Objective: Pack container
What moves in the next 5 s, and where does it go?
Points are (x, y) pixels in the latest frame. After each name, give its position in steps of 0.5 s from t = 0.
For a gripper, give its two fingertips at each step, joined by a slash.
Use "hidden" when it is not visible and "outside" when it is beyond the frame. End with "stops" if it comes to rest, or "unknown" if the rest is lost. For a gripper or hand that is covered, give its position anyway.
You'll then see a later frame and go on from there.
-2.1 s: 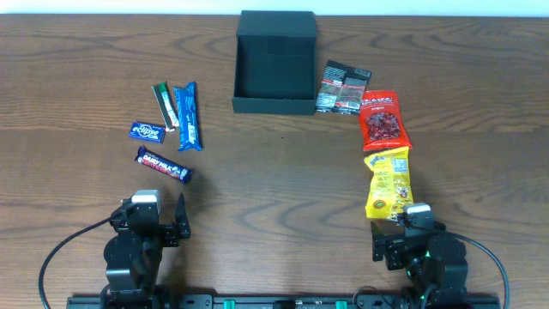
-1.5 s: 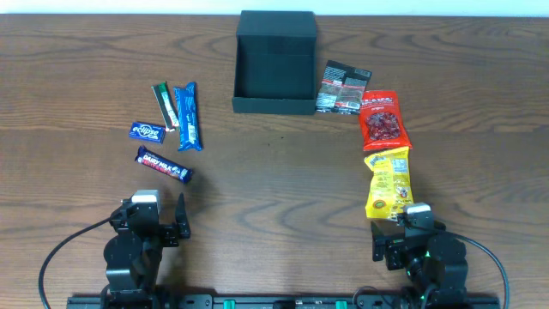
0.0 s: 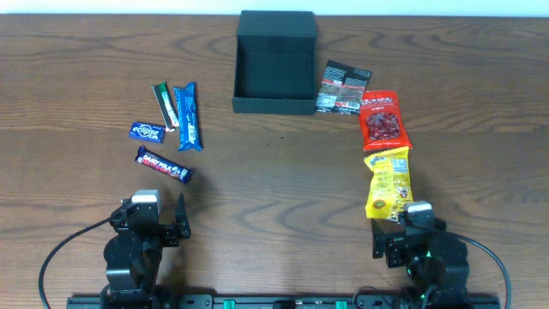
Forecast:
dark green box with hinged lid: (274, 63) (274, 63) (274, 63) (274, 63) (274, 62) (273, 60) (270, 62) (249, 88) (216, 117) (219, 115) (237, 100)
long blue snack bar: (187, 117) (187, 117) (187, 117) (187, 117) (187, 117) (187, 117) (187, 117) (185, 120) (181, 126) stops
green and white snack bar: (165, 106) (165, 106) (165, 106) (165, 106) (165, 106) (165, 106) (165, 106) (160, 108) (148, 114) (138, 122) (138, 122)
robot's right gripper: (374, 221)/(417, 214) (352, 205)/(378, 202) (346, 195)/(367, 205) (316, 105)/(347, 122) (276, 80)/(309, 101) (275, 88)/(293, 101) (282, 96)/(287, 101) (280, 133)/(284, 137) (280, 156)/(280, 156) (269, 149)/(269, 149) (281, 147)/(281, 147)

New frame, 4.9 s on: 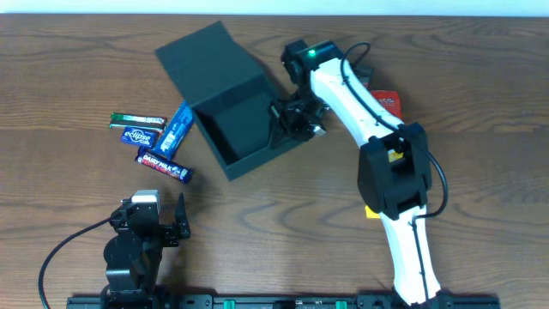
dark green box with hinged lid: (230, 101) (255, 97) (256, 100) (256, 100) (256, 100) (256, 100) (256, 100) (256, 100) (257, 108) (258, 120) (262, 132)
robot's right gripper: (274, 147)/(274, 147) (287, 150)/(287, 150) (281, 151)/(297, 171) (293, 135)/(318, 165) (293, 128)/(336, 119) (278, 148)/(303, 126) (303, 128)/(326, 116) (300, 136)/(319, 125) (317, 145)/(317, 145) (317, 163)/(317, 163) (313, 186)/(313, 186)

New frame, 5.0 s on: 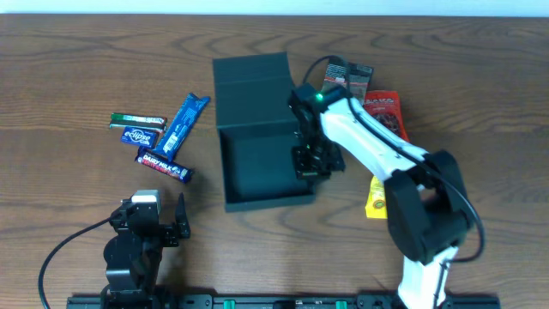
dark green box with hinged lid: (262, 132) (280, 133) stops
black candy bag: (347, 85) (347, 85) (347, 85) (347, 85) (347, 85) (347, 85) (345, 84) (342, 81) (347, 61) (295, 87) (280, 139)
robot's right gripper: (313, 186)/(313, 186) (325, 188)/(325, 188) (307, 189)/(341, 188) (324, 104)/(368, 105) (360, 84)/(386, 98) (345, 78)/(366, 94) (347, 87)/(357, 96) (349, 89)/(350, 90) (361, 58)/(361, 58) (306, 82)/(306, 82) (295, 140)/(295, 140)

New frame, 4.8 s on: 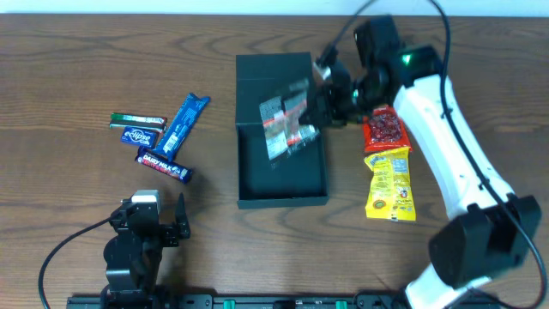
black candy bag: (289, 123) (266, 163) (264, 161) (267, 167) stops
yellow candy bag: (389, 184) (389, 184) (389, 184) (389, 184) (389, 184) (389, 184) (389, 184) (363, 175) (337, 167) (310, 163) (305, 169)
robot's right gripper: (301, 124)/(301, 124) (277, 164)/(277, 164) (273, 158)/(273, 158) (263, 165)/(295, 174) (302, 168)/(302, 168) (389, 156)/(393, 156) (370, 179)/(411, 183) (390, 190)/(397, 190) (365, 149)/(370, 149) (306, 167)/(309, 166) (301, 174)/(304, 174)

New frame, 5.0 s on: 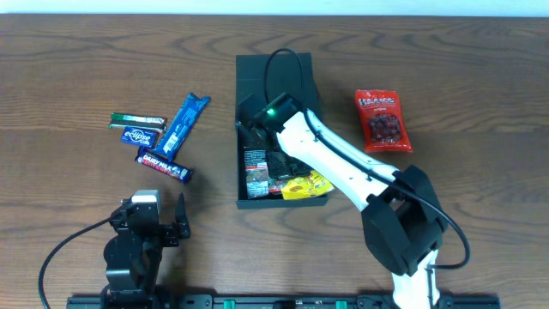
robot's right gripper: (301, 174)/(304, 174) (297, 177)/(304, 176) (291, 157)/(305, 155) (281, 162)/(310, 155) (283, 173)/(305, 167) (304, 173)/(304, 173) (313, 159)/(314, 159) (298, 171)/(325, 160) (297, 146)/(297, 146) (311, 163)/(311, 163) (303, 170)/(303, 170)

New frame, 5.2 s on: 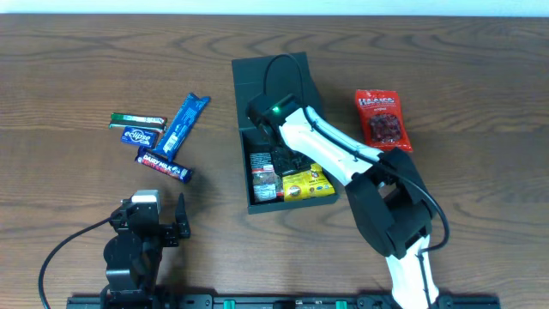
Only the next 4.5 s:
red Hacks candy bag: (383, 121) (383, 121) (383, 121) (383, 121) (382, 121) (382, 120) (367, 120) (359, 113) (356, 96) (309, 111)
robot's right gripper: (304, 169)/(304, 169) (303, 157)/(304, 156) (364, 99)/(372, 99) (412, 109)/(423, 116) (399, 119)/(410, 129) (392, 119)/(400, 129) (381, 127)/(383, 130) (379, 131)/(379, 131) (376, 102)/(376, 102) (317, 102)/(317, 102)

